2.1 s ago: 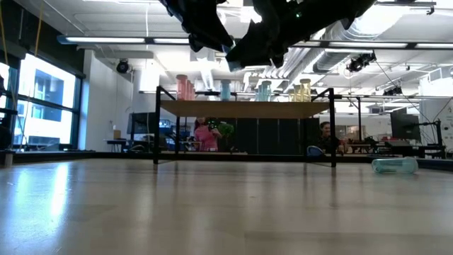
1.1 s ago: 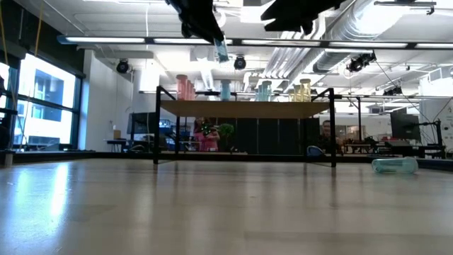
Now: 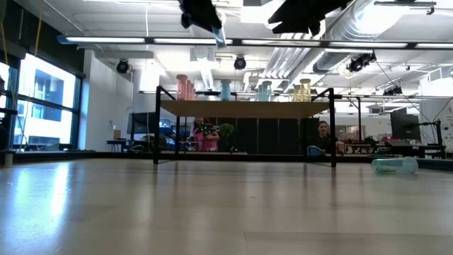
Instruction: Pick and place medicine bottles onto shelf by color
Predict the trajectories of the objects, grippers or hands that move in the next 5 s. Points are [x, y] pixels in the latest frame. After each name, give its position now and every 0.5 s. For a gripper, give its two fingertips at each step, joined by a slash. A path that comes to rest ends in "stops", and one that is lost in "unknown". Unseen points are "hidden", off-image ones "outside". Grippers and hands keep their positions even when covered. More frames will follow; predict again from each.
blue translucent medicine bottle: [219, 35] [221, 56] [224, 77] [225, 86] stops
robot's left gripper: [217, 31]/[219, 27] [228, 72]/[230, 70] [227, 79]/[230, 77] [226, 82]/[228, 80] [223, 87]/[225, 85] [223, 87]/[226, 85] [221, 89]/[225, 86] [222, 88]/[226, 85] [220, 79]/[224, 75] [217, 57]/[220, 53] [215, 36]/[217, 28]
robot's right gripper: [268, 23]/[272, 32] [270, 28]/[274, 37] [271, 30]/[275, 38] [271, 31]/[275, 39] [271, 31]/[275, 39] [271, 31]/[275, 39] [271, 31]/[275, 39] [271, 31]/[276, 39] [271, 31]/[276, 40] [271, 31]/[276, 39] [287, 25]/[291, 35]

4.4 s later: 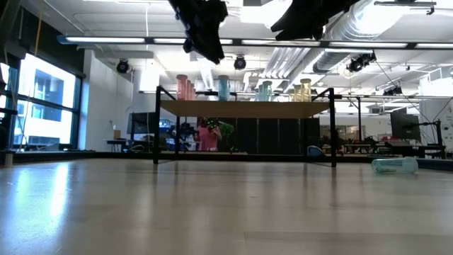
robot's left gripper: [218, 64]/[222, 60] [215, 35]/[216, 27] [219, 43]/[220, 32] [222, 46]/[222, 35] [223, 42]/[225, 31] [221, 44]/[223, 31] [221, 44]/[223, 30] [221, 43]/[223, 30] [221, 44]/[222, 31] [218, 47]/[219, 35] [217, 49]/[217, 38]
robot's right gripper: [271, 31]/[276, 40] [282, 23]/[286, 33] [312, 49]/[316, 61] [352, 74]/[357, 90] [425, 72]/[424, 96] outside outside [435, 99]/[417, 93] [399, 129]/[386, 122] [383, 145]/[370, 141] [383, 156]/[371, 152]

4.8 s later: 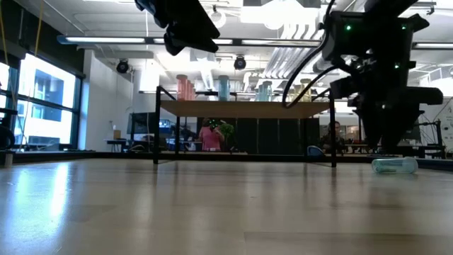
green translucent medicine bottle: [395, 166] [396, 166] [397, 166] [382, 153] [341, 103] [306, 42] [286, 8] hidden hidden hidden hidden
robot's left gripper: [216, 49]/[217, 38] [217, 49]/[217, 38] [217, 49]/[217, 39] [217, 49]/[217, 39] [215, 52]/[214, 42] [218, 53]/[221, 42] [240, 19]/outside outside outside outside outside
robot's right gripper: [384, 153]/[371, 149] [388, 167]/[376, 163] [389, 174]/[382, 171] [377, 168]/[373, 167] [330, 106]/[328, 109] [292, 33]/[290, 41] outside outside outside stops

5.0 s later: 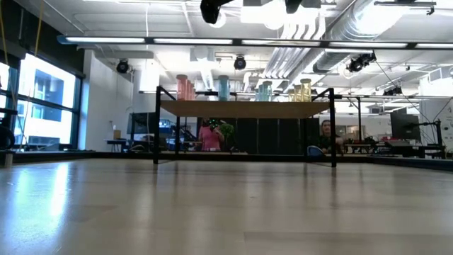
green translucent medicine bottle: hidden hidden hidden hidden [240, 11] [235, 7] [231, 3] [228, 1] hidden hidden hidden
robot's left gripper: outside outside outside outside [247, 22]/[247, 15] [237, 38]/[234, 42] [237, 12]/[233, 22] outside/[233, 3] outside/[234, 0] outside outside
robot's right gripper: outside outside outside outside outside outside/[271, 9] outside/[268, 17] outside/[254, 12] outside/[237, 1] outside outside

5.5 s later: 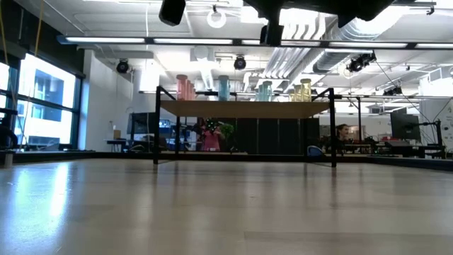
green translucent medicine bottle: hidden hidden hidden hidden [252, 8] [276, 12] [296, 10] [292, 10] [278, 8] hidden hidden
robot's left gripper: outside outside outside outside/[220, 9] outside/[220, 8] outside/[237, 1] [246, 8]/[252, 1] outside outside outside outside
robot's right gripper: outside outside outside outside/[225, 8] [241, 15]/[242, 25] [264, 25]/[264, 30] [291, 5]/[292, 9] [286, 8]/[285, 15] outside/[269, 6] outside/[254, 1] outside

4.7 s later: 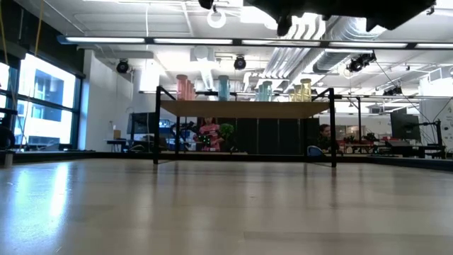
robot's right gripper: outside outside outside outside outside outside [259, 9]/[259, 23] outside outside outside outside

